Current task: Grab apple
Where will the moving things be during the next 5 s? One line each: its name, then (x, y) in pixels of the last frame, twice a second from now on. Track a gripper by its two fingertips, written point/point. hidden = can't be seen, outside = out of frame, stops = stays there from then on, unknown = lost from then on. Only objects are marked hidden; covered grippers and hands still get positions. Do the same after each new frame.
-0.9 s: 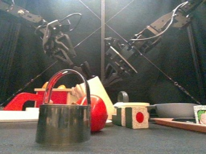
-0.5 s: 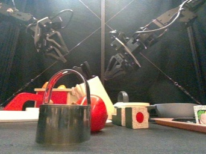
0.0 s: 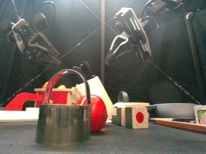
left gripper: (59, 64)/(59, 57) (58, 66)/(59, 63) (57, 66)/(59, 64) (57, 67)/(58, 64) (56, 68)/(57, 66) (54, 69)/(56, 67) (53, 70)/(55, 68) (53, 71)/(55, 68) (52, 71)/(54, 69) (51, 71)/(53, 68) (50, 69)/(51, 67)
right gripper: (106, 63)/(108, 64) (106, 57)/(108, 58) (115, 61)/(117, 62) (107, 61)/(110, 62) (103, 72)/(103, 71) (98, 82)/(96, 80) (102, 83)/(96, 81) (120, 71)/(104, 71) (111, 94)/(94, 86) (103, 116)/(86, 101) (96, 126)/(82, 109)

